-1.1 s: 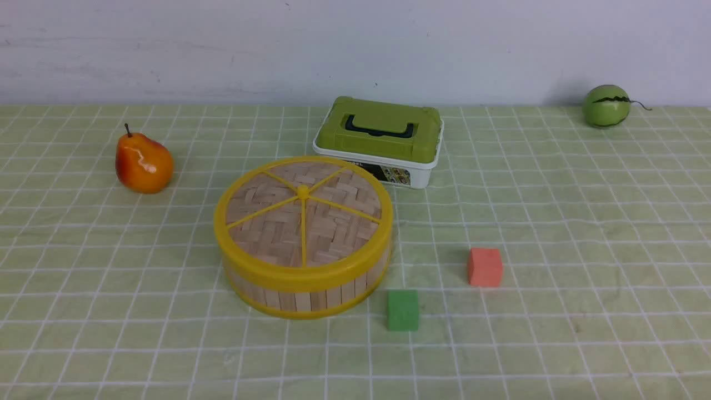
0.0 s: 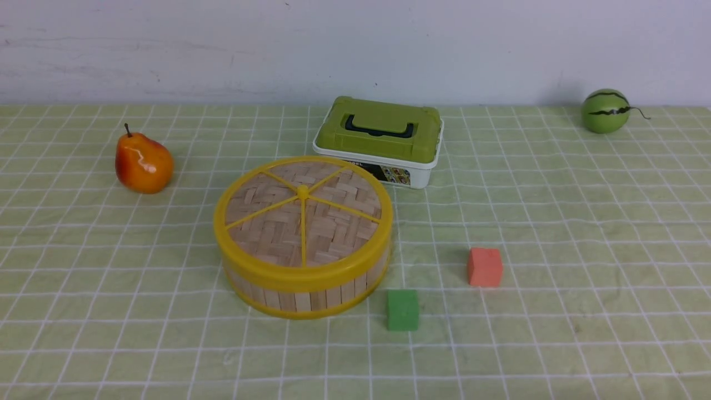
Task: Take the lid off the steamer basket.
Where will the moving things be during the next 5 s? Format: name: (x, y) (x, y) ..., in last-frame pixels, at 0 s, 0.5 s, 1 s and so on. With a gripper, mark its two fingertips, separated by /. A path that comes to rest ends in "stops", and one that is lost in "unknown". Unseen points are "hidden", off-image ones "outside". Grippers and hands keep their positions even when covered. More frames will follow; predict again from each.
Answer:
yellow-rimmed woven steamer lid: (303, 219) (303, 219) (303, 219) (303, 219) (303, 219) (303, 219) (303, 219) (303, 219) (274, 141) (76, 183) (117, 250)
robot's left gripper: outside outside outside (44, 87)/(44, 87) (237, 156)/(237, 156) (279, 166)/(309, 169) (292, 184)/(316, 186) (303, 190)/(315, 191) (286, 122)/(297, 124) (67, 136)/(80, 134) (115, 225)/(125, 222)

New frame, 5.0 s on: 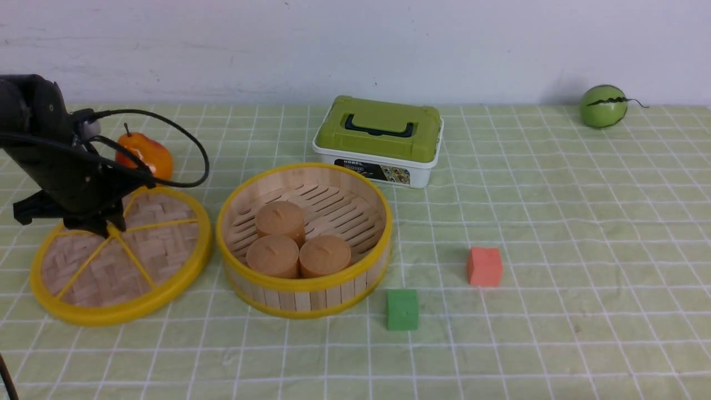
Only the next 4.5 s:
robot's left gripper: (115, 226)/(128, 221) (7, 58)/(29, 51) outside (12, 378)/(12, 378) outside outside outside stops

